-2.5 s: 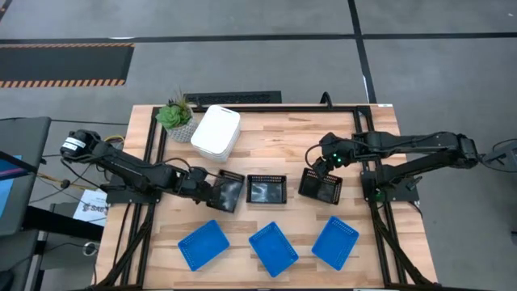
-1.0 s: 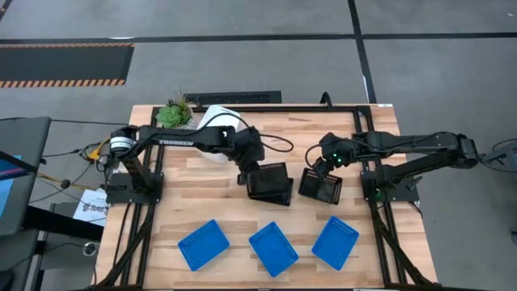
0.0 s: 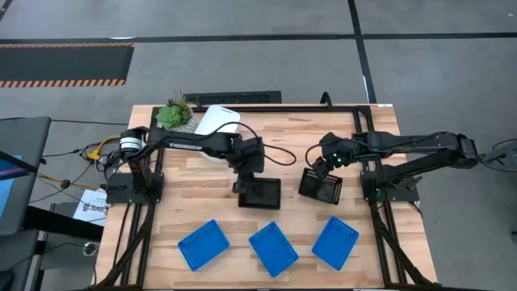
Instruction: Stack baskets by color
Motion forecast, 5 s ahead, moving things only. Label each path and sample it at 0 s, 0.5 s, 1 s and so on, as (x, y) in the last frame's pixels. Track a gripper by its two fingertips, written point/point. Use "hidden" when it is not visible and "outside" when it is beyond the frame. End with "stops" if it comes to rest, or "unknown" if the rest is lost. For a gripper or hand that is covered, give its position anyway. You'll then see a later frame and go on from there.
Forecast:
black plastic basket: (260, 192) (263, 181) (271, 151) (271, 149) (271, 149) (271, 149) (271, 149) (271, 149) (271, 149) (267, 146) (267, 146)
black plastic basket: (260, 194) (263, 184) (271, 153) (271, 150) (271, 150) (271, 150) (271, 150) (271, 150) (271, 150) (267, 148) (267, 148)
black plastic basket: (321, 186) (321, 186) (321, 186) (321, 186) (321, 186) (321, 186) (321, 186) (321, 186) (316, 185) (268, 189) (261, 190)
robot's left gripper: (253, 180)/(253, 180) (252, 176)/(252, 176) (257, 150)/(257, 150) (257, 146)/(259, 147) (265, 132)/(273, 138) (296, 148)/(298, 157) (294, 164)/(295, 173) (269, 143)/(271, 154) (260, 142)/(263, 153) (256, 144)/(259, 154) (259, 167)/(258, 178)
robot's right gripper: (313, 165)/(322, 158) (313, 165)/(322, 158) (313, 165)/(322, 158) (313, 165)/(322, 158) (314, 164)/(323, 158) (323, 156)/(331, 152) (329, 163)/(340, 158) (335, 185)/(348, 180) (324, 197)/(338, 194) (292, 200)/(301, 193) (310, 184)/(321, 177)

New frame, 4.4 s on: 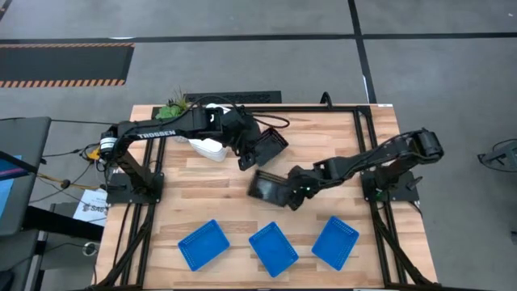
black plastic basket: (270, 188) (262, 190) (261, 190) (260, 190) (254, 194) (263, 182) (277, 149) (269, 142) (268, 145) stops
robot's left gripper: (256, 144)/(259, 154) (258, 165)/(258, 176) (254, 174)/(252, 184) (253, 176)/(251, 185) (248, 179)/(248, 181) (248, 179)/(248, 179) (260, 147)/(260, 147) (258, 137)/(258, 137) (253, 143)/(253, 143) (251, 142)/(254, 146) (230, 147)/(235, 156)
robot's right gripper: (288, 202)/(297, 195) (308, 185)/(319, 178) (311, 183)/(321, 176) (309, 184)/(319, 177) (309, 184)/(319, 177) (310, 184)/(320, 177) (317, 174)/(327, 169) stops

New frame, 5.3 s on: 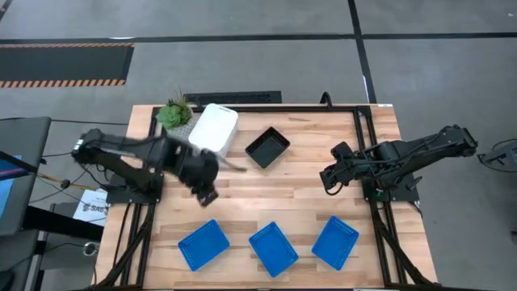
blue plastic basket: (204, 245) (204, 245) (204, 245) (207, 245) (215, 238) (224, 226) (231, 217) (229, 219) (232, 212) (244, 234) (256, 243)
blue plastic basket: (273, 249) (273, 249) (273, 249) (273, 249) (273, 249) (273, 249) (270, 248) (261, 246) stops
blue plastic basket: (335, 242) (335, 242) (335, 242) (335, 242) (335, 242) (335, 242) (331, 238) (323, 231) stops
robot's left gripper: (207, 181)/(213, 191) (196, 216)/(202, 225) (197, 226)/(202, 233) (202, 236)/(202, 236) (215, 224)/(215, 224) (226, 207)/(226, 207) (228, 206)/(228, 206) (228, 207)/(228, 207) (229, 197)/(229, 197) (252, 220)/(252, 220) (268, 229)/(268, 229)
robot's right gripper: (319, 174)/(329, 168) (320, 176)/(329, 169) (320, 176)/(329, 169) (319, 182)/(328, 173) (313, 201)/(317, 194) (309, 259)/(309, 258) (304, 276)/(304, 276) (267, 228)/(267, 228) (281, 206)/(281, 206) (299, 226)/(299, 225) (307, 232)/(307, 231)

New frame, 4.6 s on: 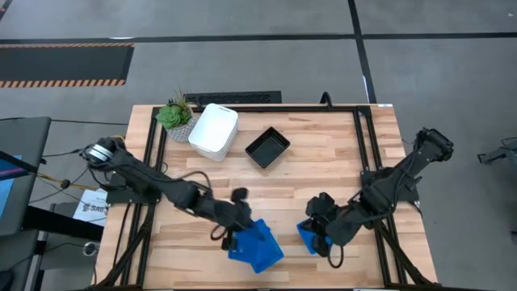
blue plastic basket: (247, 240) (258, 244) (247, 238) (238, 228) (236, 225) stops
blue plastic basket: (260, 246) (260, 246) (248, 238) (239, 229) (237, 226) stops
blue plastic basket: (322, 230) (322, 230) (322, 230) (322, 230) (322, 230) (322, 230) (322, 230) (308, 217) (290, 203) (286, 200) (284, 200)
robot's left gripper: (256, 225)/(256, 225) (268, 230)/(268, 230) (260, 227)/(260, 227) (251, 219)/(251, 219) (250, 212)/(246, 215) (264, 201)/(258, 210) (277, 190)/(276, 201) (254, 169)/(254, 180) (242, 158)/(248, 168) (267, 177)/(273, 183) (270, 193)/(276, 198)
robot's right gripper: (301, 228)/(301, 228) (309, 233)/(309, 232) (314, 234)/(315, 233) (316, 231)/(317, 231) (317, 231)/(317, 230) (322, 225)/(324, 221) (330, 231)/(333, 229) (292, 209)/(295, 207) (282, 194)/(284, 192) (317, 203)/(319, 202) (317, 211)/(320, 209)

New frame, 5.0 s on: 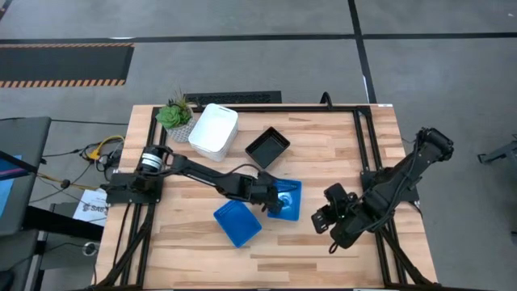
blue plastic basket: (284, 200) (289, 206) (258, 195) (231, 198) (232, 217) (233, 222) stops
robot's left gripper: (270, 193)/(276, 198) (282, 196)/(282, 196) (271, 182)/(271, 182) (244, 187)/(244, 187) (249, 210)/(249, 210) (246, 217)/(246, 217) (245, 218)/(244, 219) (246, 206)/(239, 212) (220, 225)/(220, 226) (219, 251)/(219, 251) (239, 222)/(239, 222)
robot's right gripper: (317, 211)/(320, 209) (319, 212)/(322, 210) (330, 207)/(333, 206) (330, 204)/(333, 203) (332, 203)/(335, 201) (334, 204)/(337, 203) (334, 205)/(337, 203) stops

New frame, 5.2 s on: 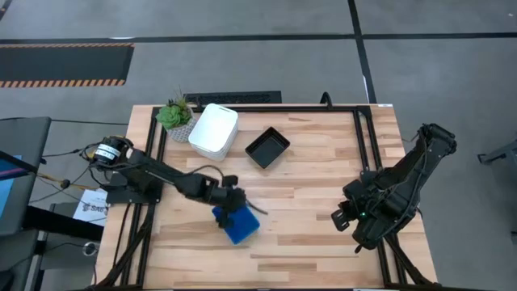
blue plastic basket: (236, 221) (244, 189) (246, 184) stops
blue plastic basket: (236, 221) (244, 190) (246, 185) stops
blue plastic basket: (236, 220) (244, 189) (246, 183) stops
robot's left gripper: (242, 207)/(242, 207) (245, 173)/(245, 173) (259, 161)/(259, 161) (201, 141)/(201, 141) (184, 152)/(184, 152) (195, 173)/(195, 173) (196, 177)/(196, 177) (201, 180)/(201, 180) (201, 174)/(201, 174) stops
robot's right gripper: (339, 205)/(342, 203) (339, 204)/(342, 202) (323, 192)/(325, 189) (305, 162)/(307, 158) (300, 161)/(302, 157) (322, 157)/(322, 154) (324, 165)/(324, 162) (324, 167)/(325, 164) (324, 165)/(325, 162) (324, 161)/(325, 158) (322, 170)/(322, 167)

